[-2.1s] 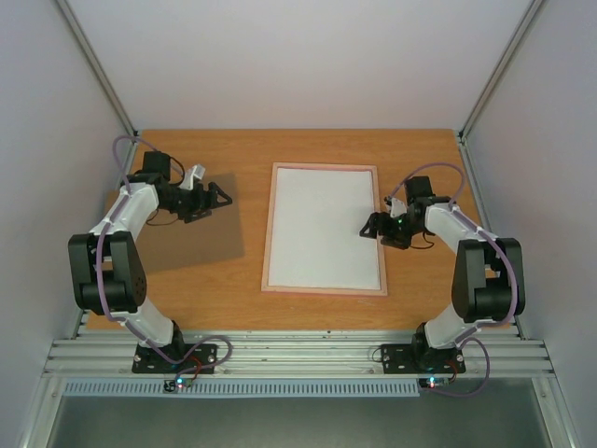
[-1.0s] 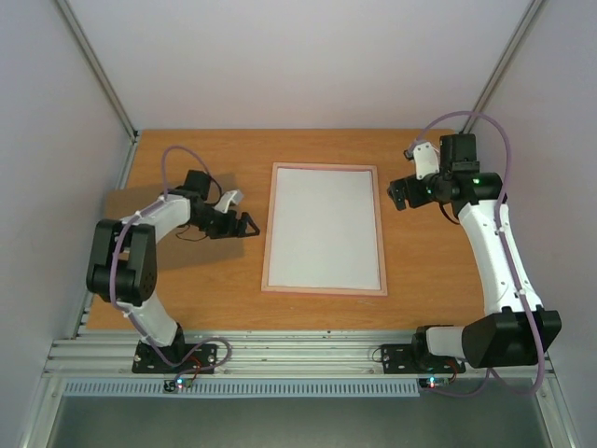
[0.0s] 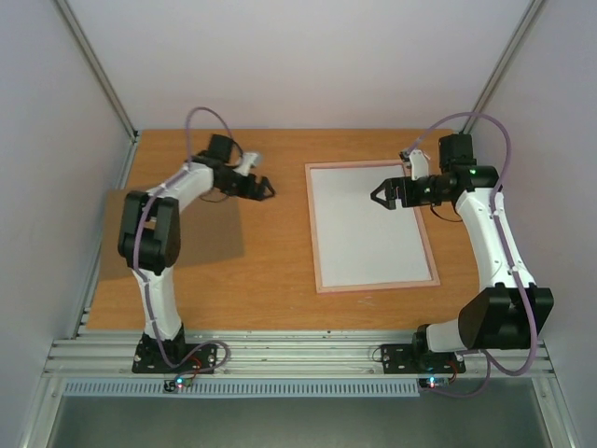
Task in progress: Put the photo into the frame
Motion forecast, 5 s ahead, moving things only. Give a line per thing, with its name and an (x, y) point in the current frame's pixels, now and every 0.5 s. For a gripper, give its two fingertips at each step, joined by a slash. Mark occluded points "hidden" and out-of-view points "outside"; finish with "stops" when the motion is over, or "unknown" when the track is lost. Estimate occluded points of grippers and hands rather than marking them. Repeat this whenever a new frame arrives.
brown backing board: (172, 225) (172, 225) (172, 227) (172, 228) (172, 228) (172, 228) (172, 228) (173, 228) (177, 228) (185, 227) (185, 227)
robot's left gripper: (255, 191)/(276, 196) (200, 165)/(226, 167) (205, 200)/(228, 201) (170, 215)/(199, 213) (108, 234)/(140, 229) (96, 233)/(127, 228) (111, 239)/(115, 238) (95, 239)/(95, 239) (109, 239)/(109, 239) (134, 239)/(137, 239) (114, 241)/(135, 236)
robot's right gripper: (372, 197)/(398, 192) (362, 203)/(386, 203) (322, 221)/(342, 223) (289, 223)/(307, 224) (288, 222)/(306, 222) (288, 226)/(307, 224) (289, 227)/(308, 224) (289, 228)/(308, 225) (290, 229)/(310, 225) (290, 228)/(309, 225) (262, 223)/(283, 220)

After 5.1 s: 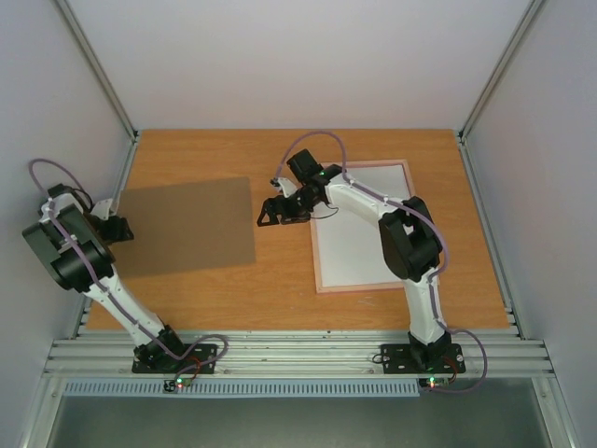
brown backing board: (185, 227) (189, 226) (200, 224) (205, 222) (224, 221) (233, 214) (236, 205) (240, 203) (244, 199) (242, 196) (237, 195)
robot's left gripper: (114, 242)/(134, 237) (120, 239)/(139, 237) (135, 239)/(152, 240) (138, 241)/(154, 242) (164, 241)/(179, 242) (165, 240)/(180, 241) (180, 239)/(193, 239) (165, 205)/(187, 210) (217, 213)/(233, 246) (238, 216)/(242, 238) (241, 206)/(241, 206)
robot's right gripper: (260, 224)/(281, 222) (253, 230)/(277, 228) (244, 229)/(268, 228) (247, 223)/(268, 224) (280, 226)/(295, 228) (282, 199)/(288, 204) (269, 197)/(271, 201) (284, 202)/(284, 202) (283, 194)/(283, 195) (284, 199)/(284, 200) (283, 182)/(290, 195)

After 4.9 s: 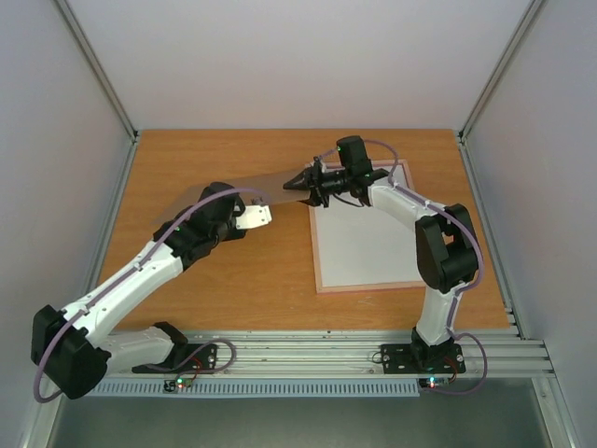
brown backing board: (237, 197) (258, 177) (286, 163) (302, 161) (310, 168) (327, 176) (358, 181) (384, 185) (387, 192) (389, 197) (383, 206)
robot's left gripper: (242, 208)/(242, 208) (229, 168)/(229, 168) (250, 155)/(250, 155) (250, 152)/(250, 152) (254, 157)/(254, 157) (264, 168)/(264, 167) (256, 182)/(267, 180) (281, 208)/(300, 210) (302, 218)/(322, 221) (299, 218)/(315, 223) (279, 221)/(292, 225)
robot's right gripper: (284, 188)/(288, 197) (331, 137)/(343, 147) (342, 145)/(352, 147) (362, 152)/(368, 157) (372, 147)/(377, 153) (371, 157)/(371, 157) (401, 163)/(401, 163) (429, 167)/(429, 167) (427, 173)/(427, 174) (429, 174)/(429, 174) (416, 188)/(416, 188)

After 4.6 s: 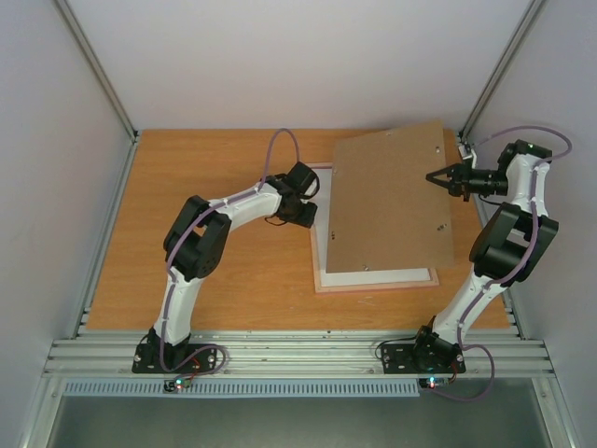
pink wooden picture frame: (368, 225) (368, 225) (368, 225) (365, 226) (334, 231) (323, 232) stops
brown backing board: (390, 199) (381, 209) (387, 204) (387, 203) (368, 216) (345, 217) (328, 221) (323, 223) (323, 226) (323, 228) (319, 232)
robot's left gripper: (297, 217)/(312, 222) (275, 224)/(291, 228) (303, 211)/(323, 217) (296, 213)/(313, 220) (263, 221)/(280, 229) (245, 208)/(265, 213) (241, 209)/(259, 212) (240, 214)/(259, 216) (239, 213)/(258, 215) stops
robot's right gripper: (428, 177)/(428, 178) (415, 186)/(415, 187) (422, 180)/(422, 181) (423, 180)/(423, 180) (399, 194)/(399, 195) (375, 191)/(376, 191) (356, 194)/(356, 195) (354, 197)/(354, 197) (352, 201)/(355, 207) (358, 201)/(369, 208) (353, 210)/(370, 217)

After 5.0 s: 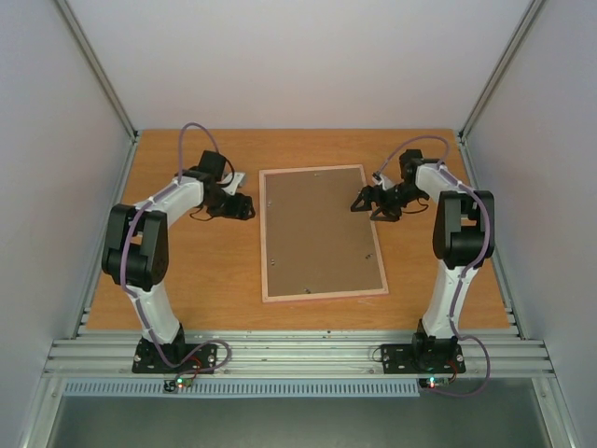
pink wooden picture frame: (319, 232) (319, 232) (319, 232) (319, 232) (319, 232) (318, 232) (307, 237) (303, 239) stops
brown backing board: (319, 232) (319, 232) (319, 232) (319, 232) (319, 232) (318, 232) (307, 237) (303, 239) stops
robot's left gripper: (234, 213)/(255, 215) (231, 203)/(254, 214) (265, 242)/(273, 261) (268, 246)/(272, 264) (249, 210)/(263, 220) (254, 224)/(269, 231) (244, 231)/(256, 238) (243, 248)/(259, 262) (243, 256)/(260, 273) (243, 256)/(256, 273) (240, 252)/(247, 264)
robot's right gripper: (353, 210)/(371, 217) (356, 208)/(369, 209) (351, 252)/(355, 252) (351, 259)/(355, 259) (335, 223)/(340, 223) (336, 241)/(341, 241) (335, 257)/(340, 258) (304, 245)/(308, 244) (296, 261)/(300, 261) stops

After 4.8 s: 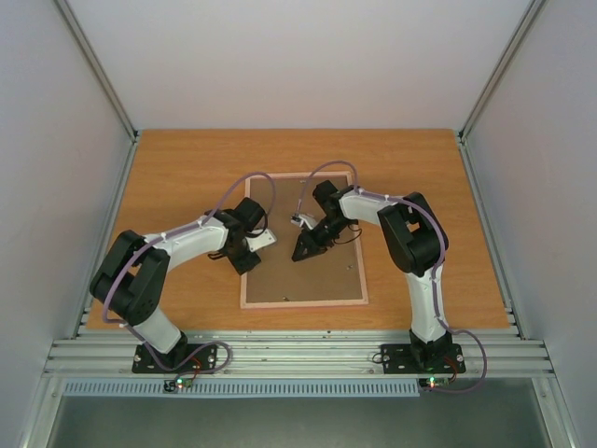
robot's left gripper: (242, 255)/(250, 269) (241, 247)/(247, 258) (230, 238)/(241, 245) (234, 242)/(245, 244) (242, 248)/(249, 247) (244, 249)/(247, 248) (246, 249)/(247, 248) (246, 248)/(246, 248) (246, 249)/(246, 249) (244, 247)/(251, 246) (250, 215)/(256, 213)
robot's right gripper: (296, 261)/(300, 260) (296, 261)/(299, 260) (298, 261)/(302, 260) (277, 255)/(280, 247) (262, 269)/(263, 259) (253, 267)/(253, 257) (250, 266)/(251, 261) (251, 261)/(251, 261) (254, 259)/(256, 251) (276, 213)/(279, 204) (268, 205)/(269, 196)

